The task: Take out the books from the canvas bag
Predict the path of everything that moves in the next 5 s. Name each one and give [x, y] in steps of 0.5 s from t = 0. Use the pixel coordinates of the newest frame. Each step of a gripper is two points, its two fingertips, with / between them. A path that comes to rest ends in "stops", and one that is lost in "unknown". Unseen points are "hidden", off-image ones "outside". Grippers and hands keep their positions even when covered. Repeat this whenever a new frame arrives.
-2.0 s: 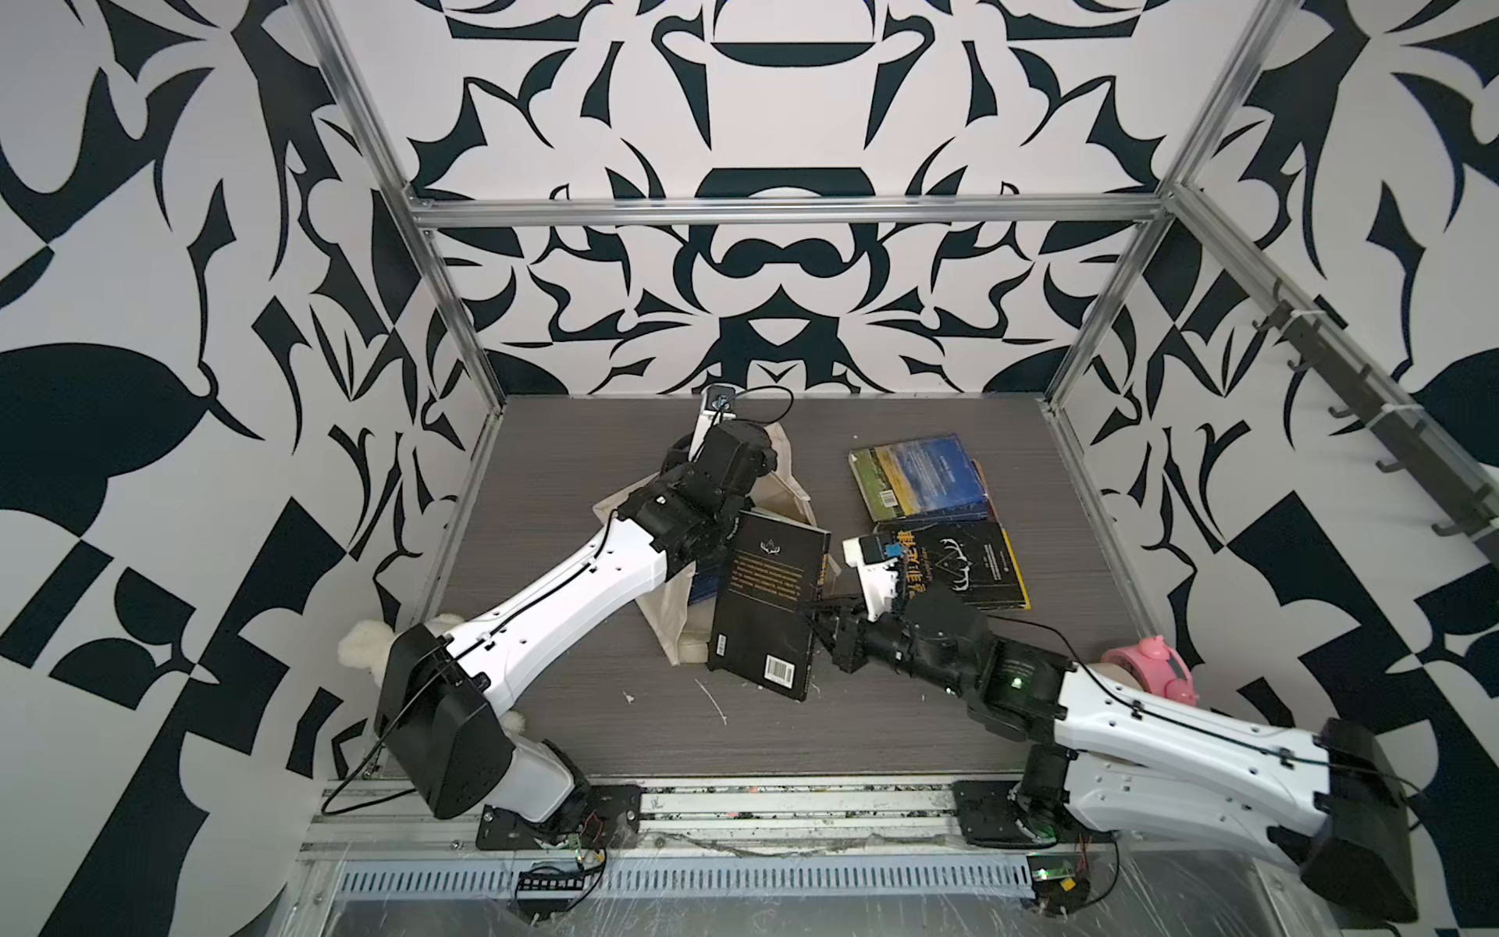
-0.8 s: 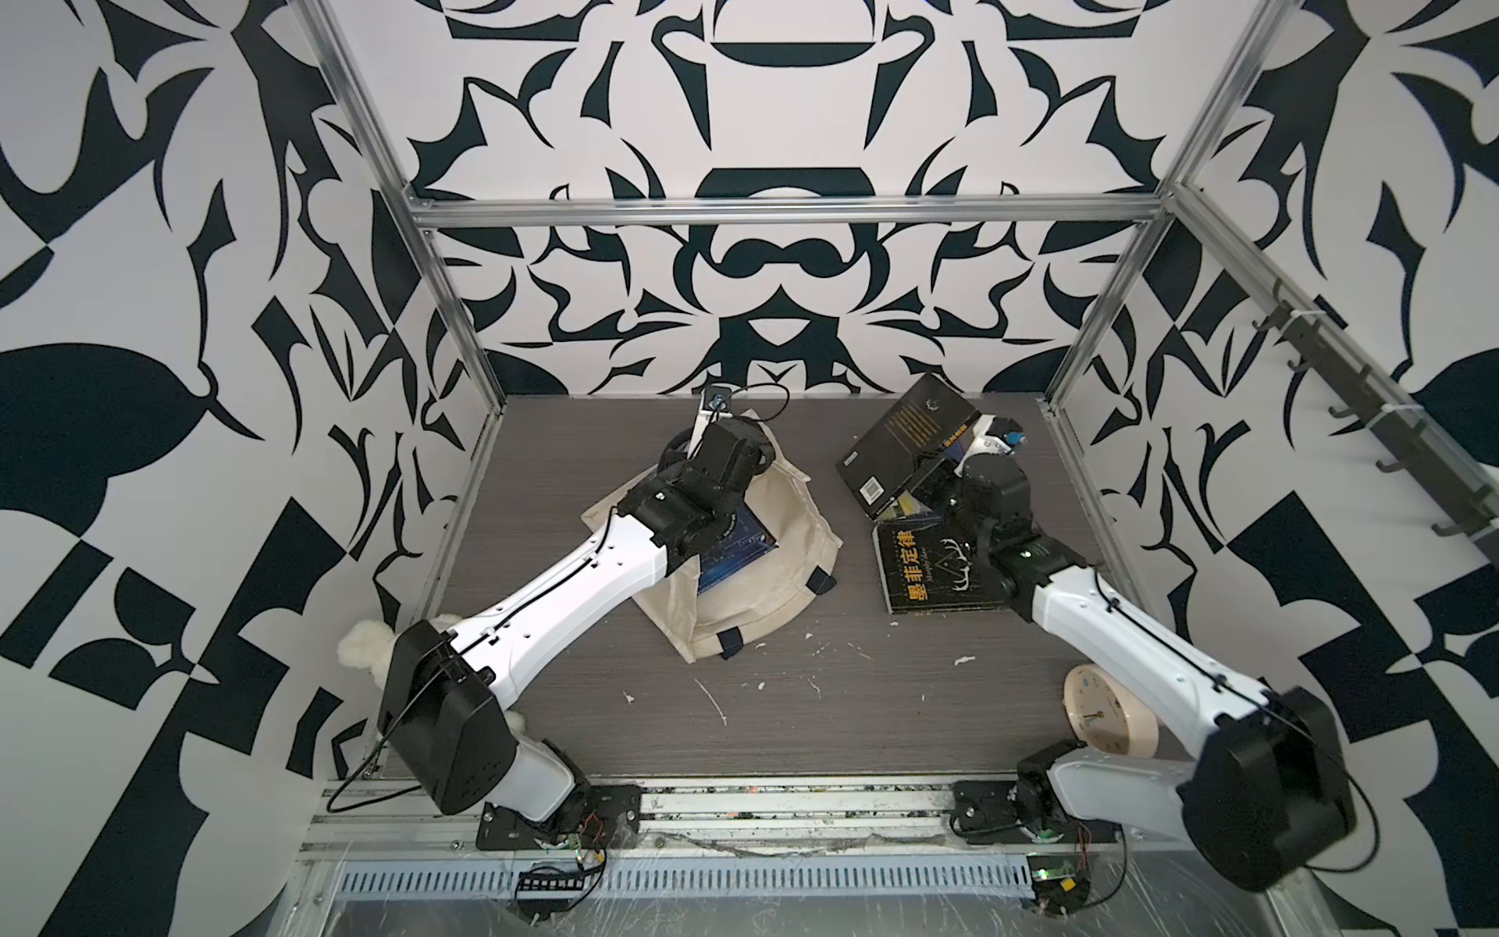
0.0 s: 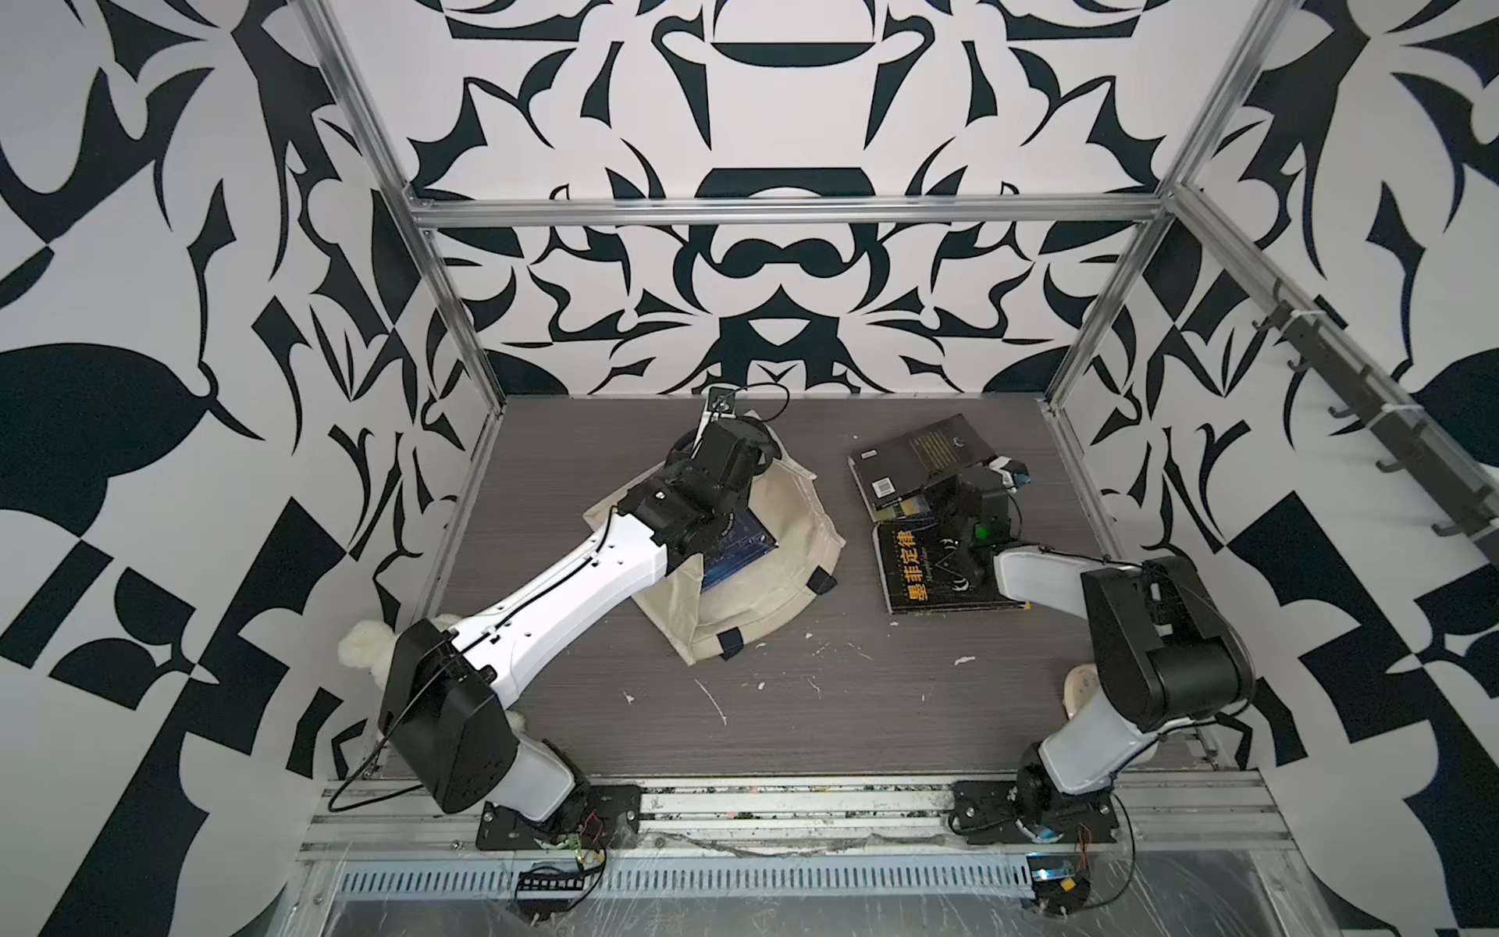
left gripper: [759, 454]/[768, 461] [759, 454]/[768, 461] [760, 454]/[769, 461] [762, 454]/[771, 461] [764, 454]/[773, 461] [762, 457]/[772, 464] [760, 460]/[770, 467] [756, 462]/[765, 469] [751, 468]/[761, 475] [748, 477]/[758, 484] [742, 484]/[751, 491]
right gripper: [930, 480]/[932, 492] [932, 493]/[934, 505] [931, 492]/[933, 511] [930, 488]/[934, 513] [925, 485]/[932, 513] [860, 523]/[868, 556] [800, 558]/[808, 594] [762, 580]/[765, 611] [733, 591]/[737, 619] [724, 583]/[724, 611] [726, 568]/[724, 595]

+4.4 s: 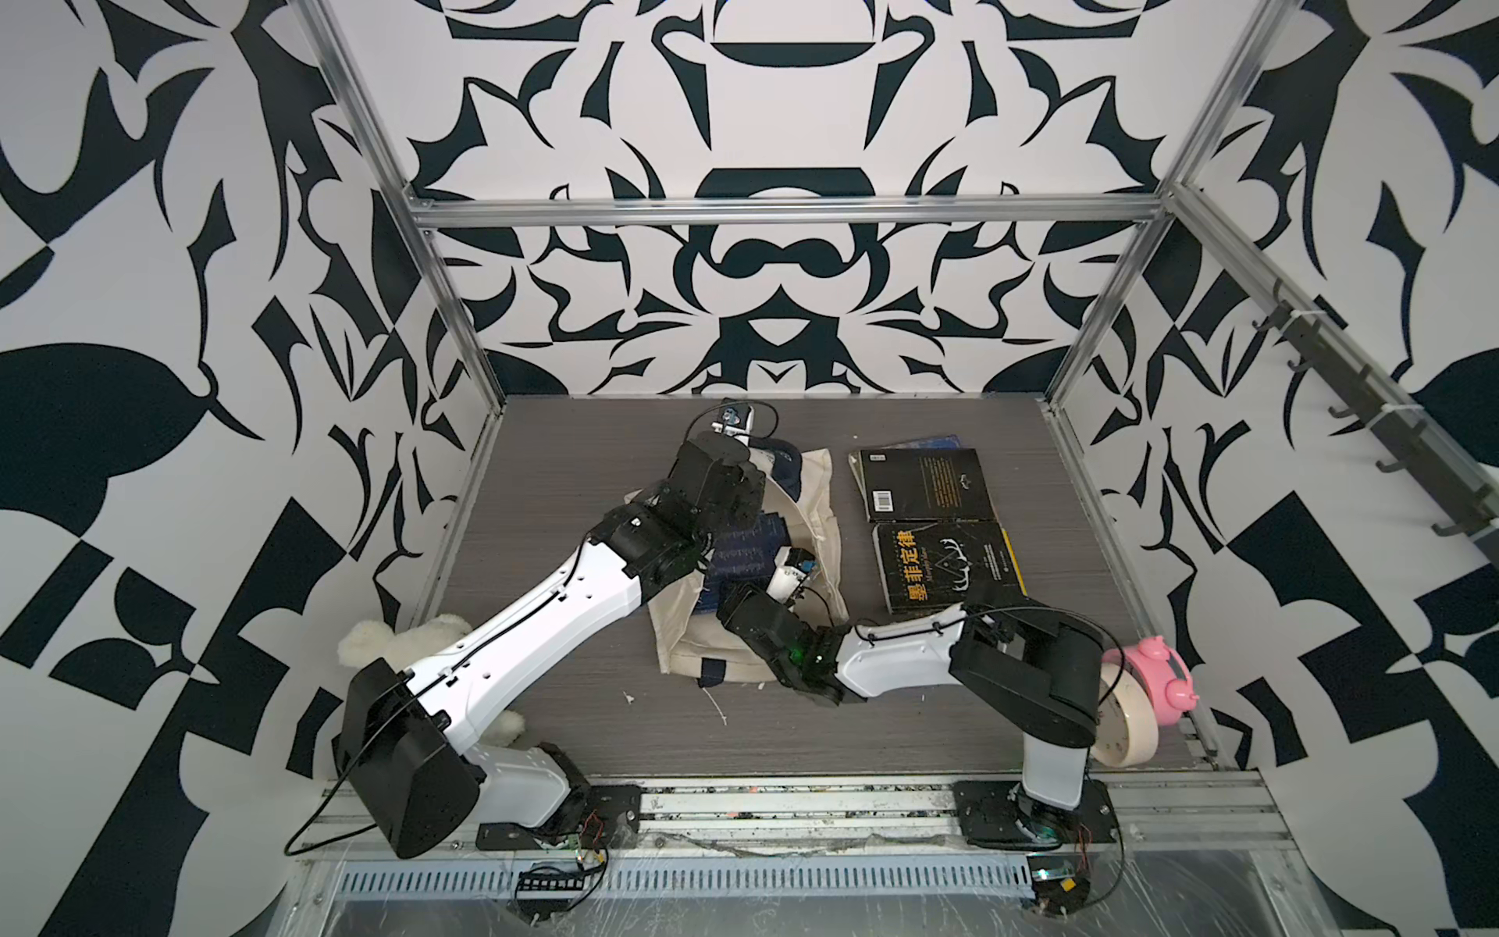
beige canvas bag: [738, 562] [735, 552] [732, 542] [730, 535] [727, 531] [744, 553] [742, 561] [751, 555] [740, 550] [723, 547] [721, 546]
navy blue book: [742, 558] [741, 549] [739, 539] [737, 532] [736, 530] [743, 543] [747, 550] [751, 564] [802, 554] [864, 537] [949, 543]
right gripper: [724, 586]/[724, 614] [726, 571]/[724, 598] [727, 557]/[724, 583] [729, 545]/[725, 570] [734, 541]/[729, 557] [743, 541]/[740, 554] [750, 545]/[748, 557] [767, 548]/[766, 559] [821, 541]/[820, 552] [884, 531]/[882, 543] [974, 543]/[968, 552]

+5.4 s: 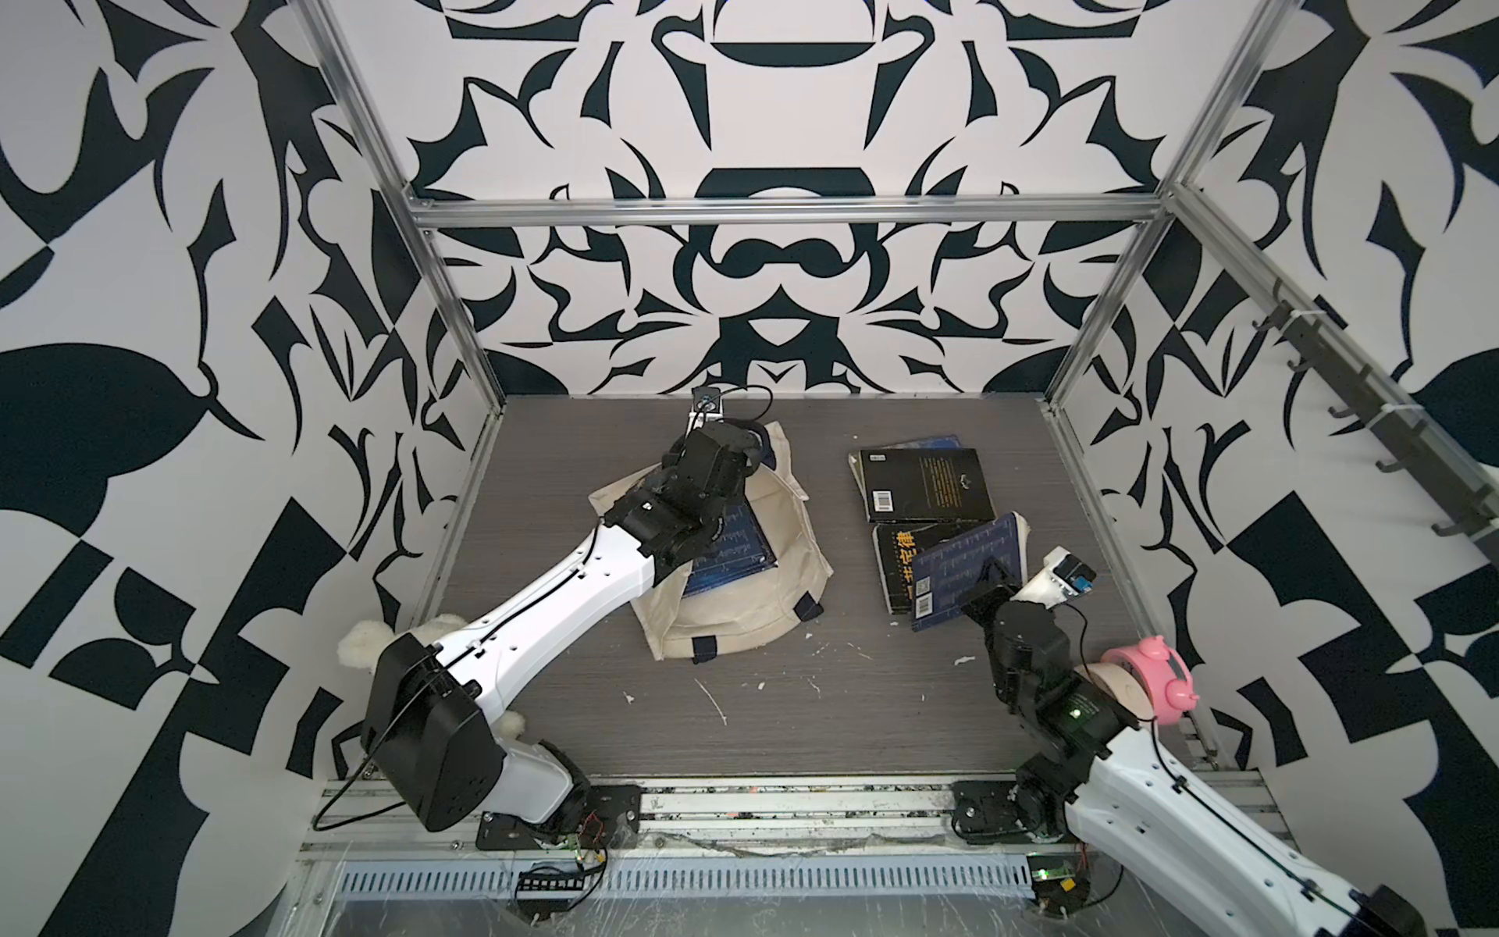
left gripper: [742, 452]/[752, 459] [744, 454]/[753, 461] [745, 454]/[754, 461] [745, 454]/[754, 461] [745, 454]/[754, 461] [745, 454]/[754, 461] [745, 455]/[754, 462] [742, 457]/[752, 464] [740, 463]/[749, 470] [734, 479]/[743, 486] [730, 485]/[739, 492]
right gripper: [988, 569]/[981, 579] [980, 571]/[975, 580] [974, 569]/[969, 581] [967, 562]/[962, 581] [969, 555]/[964, 581] [968, 556]/[963, 584] [932, 570]/[928, 597] [828, 611]/[826, 647] [732, 640]/[730, 678] [715, 615]/[711, 646] [716, 601]/[710, 630]

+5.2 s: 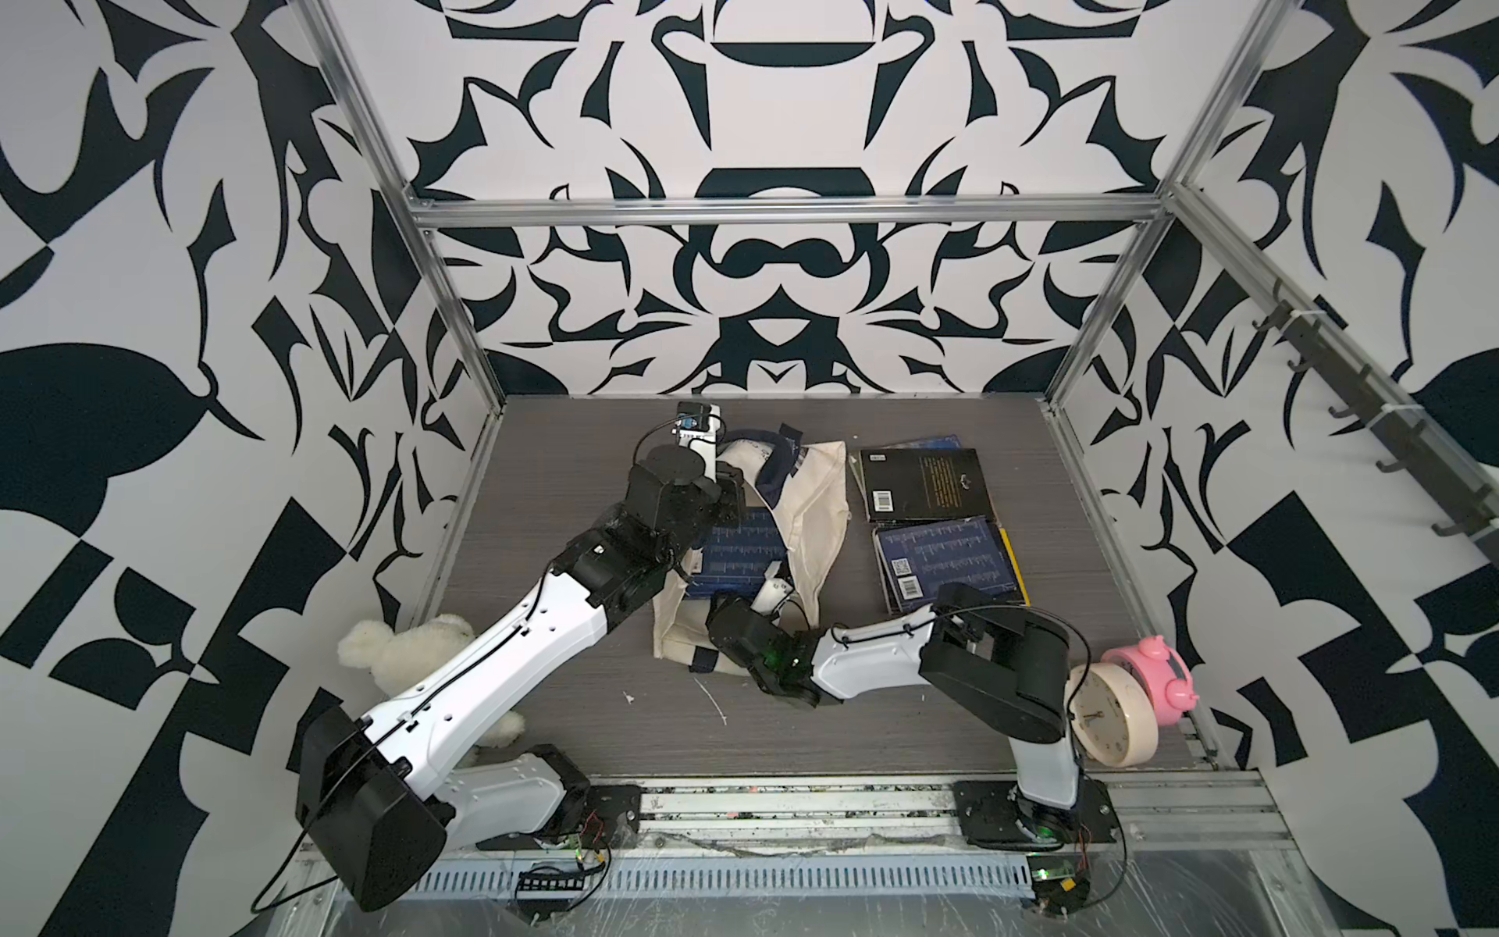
beige canvas bag: [747, 550] [747, 539] [749, 529] [751, 527] [760, 537] [767, 547] [762, 549] [742, 550] [723, 547] stops
blue Little Prince book: [740, 558] [740, 546] [742, 536] [750, 533] [770, 540] [783, 551] [782, 559] [765, 567] [739, 569] [726, 565] [730, 560]
navy blue book: [740, 553] [740, 541] [742, 532] [746, 524] [757, 527] [763, 536] [759, 540] [746, 546] [730, 548] stops
right gripper: [717, 595]/[710, 623] [726, 574]/[719, 600] [733, 562]/[726, 586] [741, 562]/[734, 580] [764, 573]/[757, 590] [785, 583]/[779, 604] [791, 589]/[786, 616] [781, 595]/[779, 625] [753, 603]/[753, 631] [735, 594]/[731, 620] [741, 586]/[736, 604]

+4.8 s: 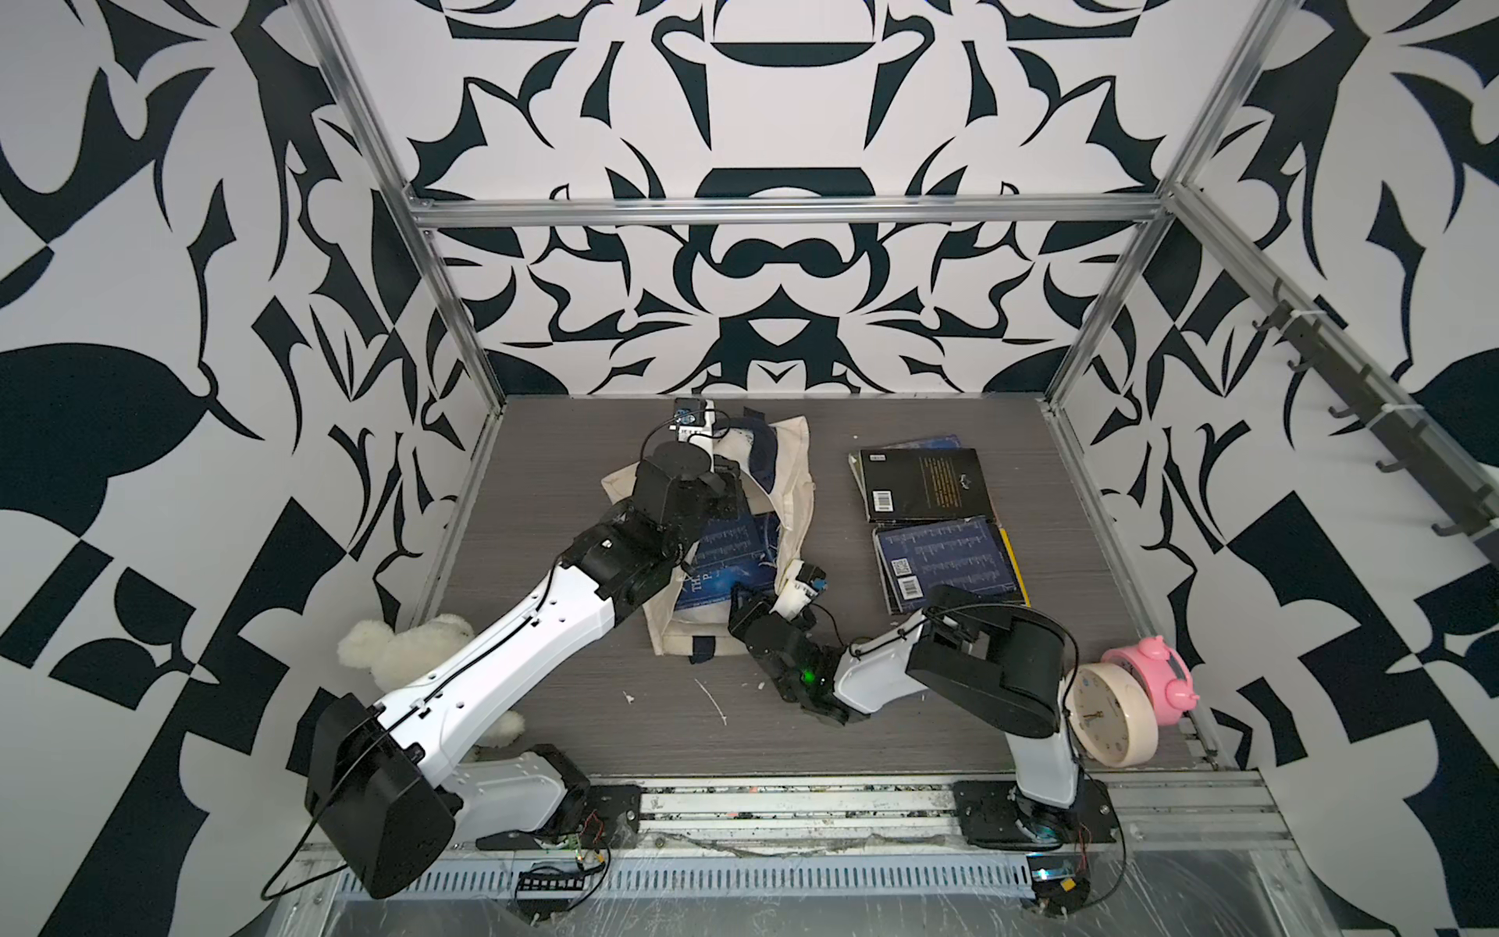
blue Little Prince book: [726, 560] [735, 560] [745, 588] [763, 590] [825, 562] [894, 506] [930, 466] [939, 447] [929, 460] [920, 478] [918, 483]
left gripper: [726, 480]/[735, 487] [724, 480]/[733, 487] [728, 473]/[738, 480] [730, 463]/[740, 470] [728, 451]/[737, 458] [725, 445]/[734, 452] [724, 448]/[733, 455] [722, 460]/[732, 467] stops
right gripper: [738, 588]/[733, 609] [745, 583]/[740, 597] [764, 602]/[761, 614] [790, 607]/[790, 617] [854, 589]/[854, 600] [915, 535]/[915, 547] [946, 490]/[945, 502] [954, 469]/[952, 481] [946, 482]/[945, 494] [942, 499]/[942, 513] [939, 494]/[940, 515]

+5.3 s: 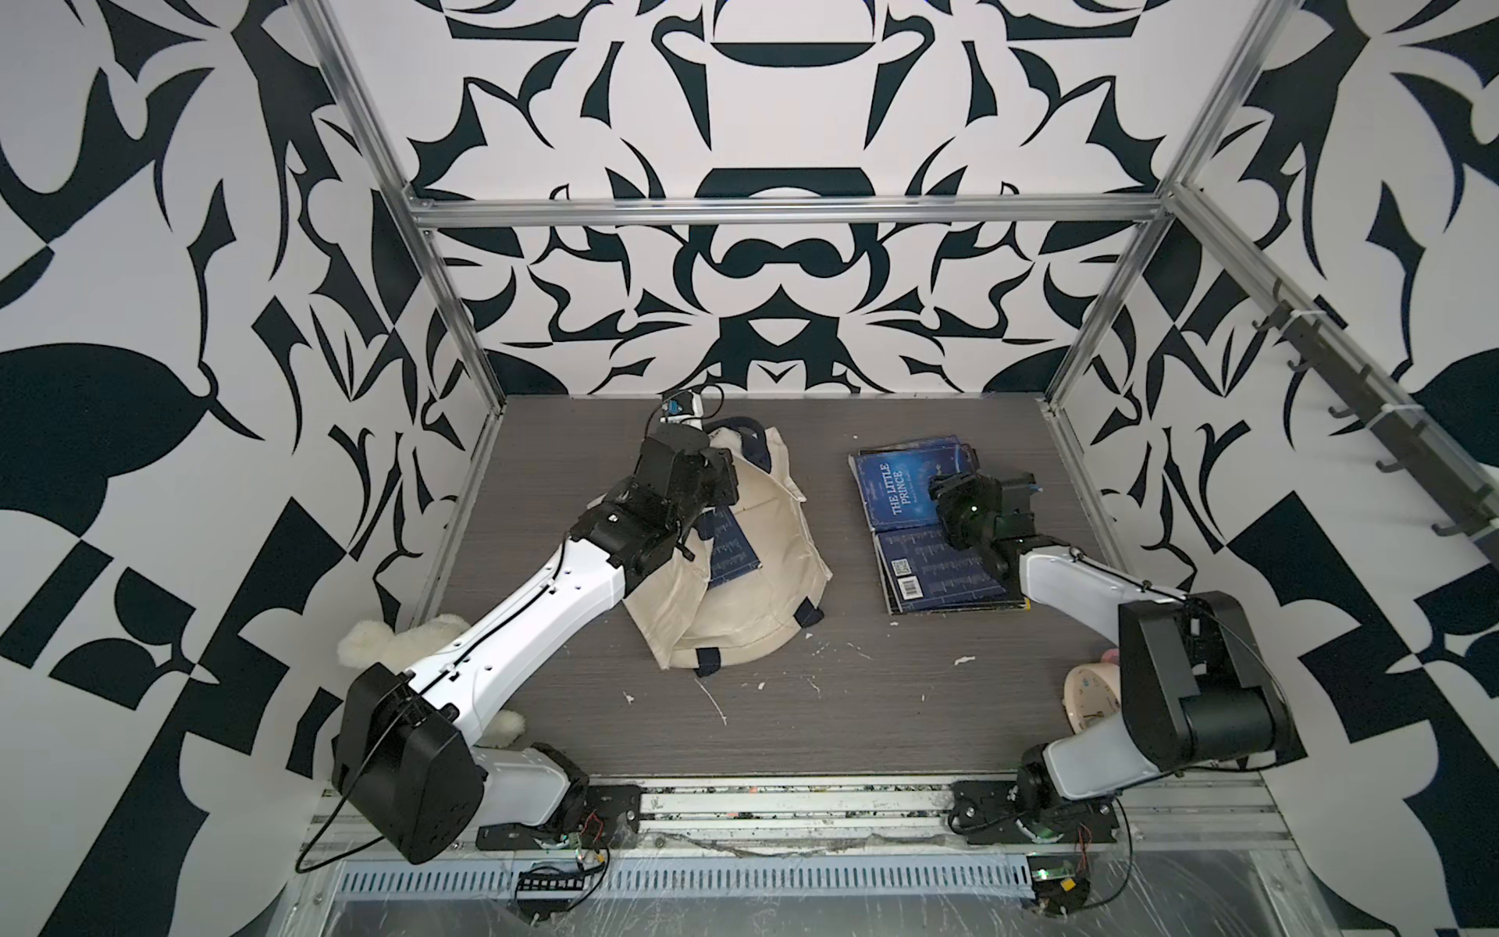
right gripper: [934, 480]/[937, 508] [924, 481]/[929, 512] [848, 553]/[855, 588] [771, 628]/[778, 670] [714, 635]/[710, 672] [713, 606]/[710, 645] [717, 584]/[710, 616] [721, 564]/[714, 592] [728, 553]/[721, 574] [732, 554]/[726, 568] [735, 567]/[731, 579]

